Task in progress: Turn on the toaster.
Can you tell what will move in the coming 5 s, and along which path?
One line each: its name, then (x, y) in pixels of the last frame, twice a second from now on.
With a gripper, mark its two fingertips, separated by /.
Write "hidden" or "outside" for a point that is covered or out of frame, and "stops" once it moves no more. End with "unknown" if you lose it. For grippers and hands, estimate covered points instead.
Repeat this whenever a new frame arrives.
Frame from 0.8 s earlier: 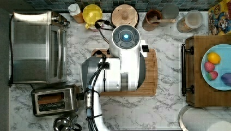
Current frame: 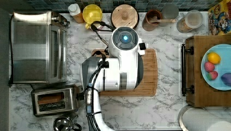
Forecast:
gripper: (119, 60)/(116, 58) (111, 68)/(108, 67) (101, 81)/(98, 81) (91, 87)/(88, 87) (80, 89)/(76, 90) (77, 91)/(74, 91) (80, 93)/(76, 93) (83, 99)/(80, 99) (85, 99)/(82, 99) (85, 98)/(82, 98) (86, 95)/(83, 95)

